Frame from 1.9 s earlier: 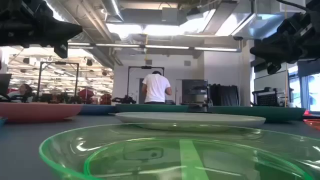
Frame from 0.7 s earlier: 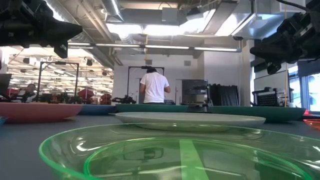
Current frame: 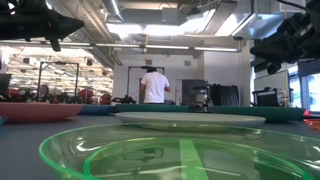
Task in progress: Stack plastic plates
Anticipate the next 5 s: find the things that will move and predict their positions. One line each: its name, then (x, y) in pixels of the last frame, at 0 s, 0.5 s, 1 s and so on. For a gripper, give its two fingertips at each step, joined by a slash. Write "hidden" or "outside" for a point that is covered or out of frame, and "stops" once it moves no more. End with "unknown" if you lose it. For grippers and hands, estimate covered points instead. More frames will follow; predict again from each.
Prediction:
robot's left gripper: (84, 23)/(84, 22) (90, 32)/(90, 32) (96, 33)/(96, 33) (109, 30)/(109, 29) (122, 26)/(122, 26) (143, 42)/(145, 39) (156, 58)/(160, 58) (156, 89)/(158, 92) (155, 95)/(157, 98) (147, 109)/(149, 113) (147, 110)/(148, 113)
robot's right gripper: (251, 52)/(251, 52) (249, 47)/(249, 47) (244, 40)/(244, 40) (222, 28)/(222, 28) (212, 18)/(212, 18) (212, 17)/(212, 21) stops

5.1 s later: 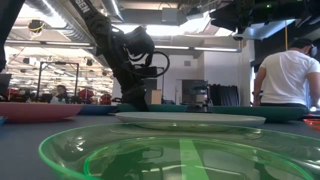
dark green plate: (151, 109) (146, 108) (160, 95) (174, 81) (179, 79) (179, 81) (183, 98) (189, 107) stops
robot's left gripper: (147, 111)/(148, 112) (149, 109)/(149, 109) (159, 82)/(159, 82) (162, 69)/(161, 69) (152, 69)/(151, 69) (150, 69)/(150, 69) (153, 69)/(149, 67) (156, 56)/(152, 55) (142, 44)/(140, 42) (132, 55)/(130, 53) (132, 55)/(130, 53)
robot's right gripper: (210, 15)/(211, 22) (210, 15)/(211, 22) (210, 16)/(211, 22) (210, 15)/(211, 22) (210, 16)/(211, 22) (210, 16)/(211, 23) (210, 16)/(211, 23) (210, 19)/(211, 25) (211, 33)/(215, 38) (202, 52)/(206, 54) (229, 89)/(230, 90)

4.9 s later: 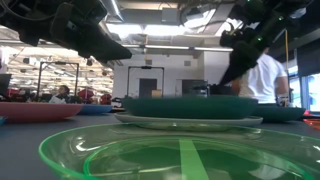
dark green plate: (257, 114) (257, 114) (257, 114) (257, 114) (245, 104) (232, 94) (220, 84) (207, 71) (198, 68) (195, 82) (194, 98)
robot's left gripper: (132, 55)/(130, 53) (132, 55)/(130, 53) (131, 56)/(130, 54) (132, 56)/(130, 53) (132, 56)/(130, 54) (132, 56)/(130, 54) (132, 56)/(130, 54) (132, 54)/(130, 52) (129, 23)/(128, 19) stops
robot's right gripper: (221, 84)/(222, 85) (242, 95)/(241, 95) (249, 110)/(248, 107) (253, 115)/(253, 114) (254, 114)/(254, 114) (247, 105)/(247, 105) (229, 76)/(229, 76) (228, 50)/(227, 50) (228, 61)/(228, 61) (229, 85)/(229, 85) (235, 84)/(224, 85)

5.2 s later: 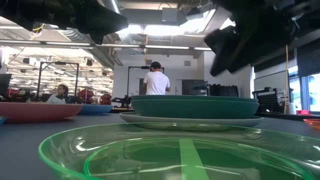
pink plate: (35, 112) (35, 112) (35, 112) (35, 112) (35, 112) (35, 112) (35, 112) (35, 112) (36, 112) (37, 111) (58, 93)
robot's left gripper: (128, 25)/(127, 21) (125, 49)/(124, 46) (104, 58)/(103, 56) (110, 61)/(109, 58) (84, 83)/(82, 84) (73, 91)/(70, 91) (70, 102)/(67, 102) (63, 113)/(58, 114) (61, 113)/(59, 114) (61, 112)/(60, 112) (77, 96)/(77, 96)
robot's right gripper: (227, 69)/(213, 72) (203, 32)/(189, 37) (201, 31)/(186, 36) (199, 32)/(186, 37) (198, 42)/(185, 46) (195, 42)/(183, 45) (196, 41)/(183, 45) (196, 42)/(183, 45) (196, 42)/(183, 45) (196, 42)/(183, 45) (198, 45)/(185, 48)

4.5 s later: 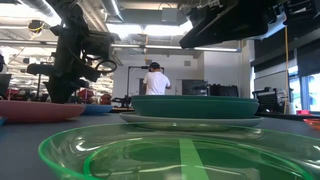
pink plate: (37, 111) (58, 93) (79, 76) (136, 62) (181, 76) (191, 90) (193, 99) hidden hidden hidden hidden
robot's left gripper: (61, 112)/(60, 112) (77, 96)/(77, 96) (95, 71)/(95, 70) (138, 51)/(138, 50) (169, 68)/(169, 67) (172, 82)/(172, 81) (169, 80)/(170, 78) (149, 77)/(149, 76) (121, 77)/(122, 77) (97, 90)/(99, 91) (99, 99)/(101, 100)
robot's right gripper: (196, 42)/(183, 45) (198, 45)/(185, 48) (220, 32)/(207, 38) (240, 14)/(225, 24) outside outside outside outside/(205, 1) stops

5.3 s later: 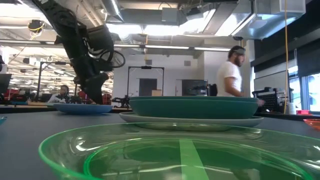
blue plate: (83, 109) (83, 109) (83, 109) (87, 109) (108, 96) (129, 80) (149, 67) (166, 71) (182, 84) (182, 96) (182, 96)
robot's left gripper: (99, 102)/(102, 103) (94, 108)/(96, 109) (94, 110)/(94, 110) (96, 108)/(96, 108) (112, 95)/(112, 95) (132, 73)/(132, 73) (146, 51)/(146, 50) (168, 58)/(168, 57) (171, 60)/(170, 58) (158, 45)/(155, 41) (125, 47)/(121, 43)

